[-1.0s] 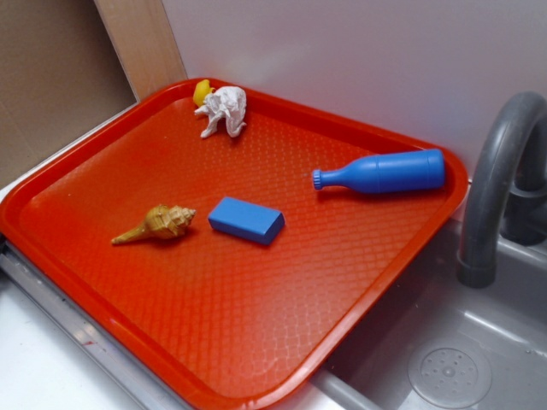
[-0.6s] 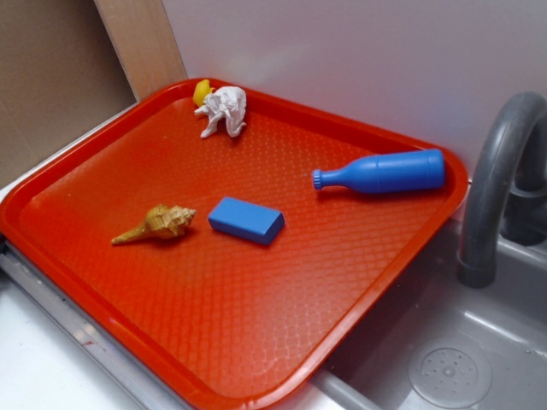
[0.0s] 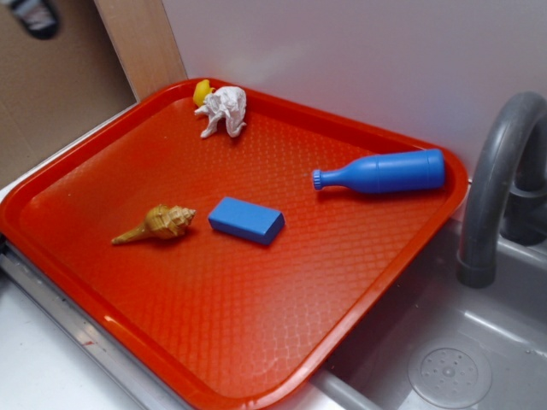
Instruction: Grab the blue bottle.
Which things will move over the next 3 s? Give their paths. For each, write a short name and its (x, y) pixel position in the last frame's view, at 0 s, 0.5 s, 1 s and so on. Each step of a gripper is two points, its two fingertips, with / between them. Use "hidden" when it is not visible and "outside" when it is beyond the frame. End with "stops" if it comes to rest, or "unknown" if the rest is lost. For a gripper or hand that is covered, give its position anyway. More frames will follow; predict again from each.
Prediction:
blue bottle: (390, 173) (390, 173) (390, 173) (390, 173) (392, 165) (368, 151) (354, 143)
robot's right gripper: (60, 1)/(66, 31) (252, 29)/(257, 74) (344, 111)/(348, 156) (344, 169)/(347, 212) (357, 176)/(360, 204) (355, 182)/(358, 201) (261, 103)/(265, 122)

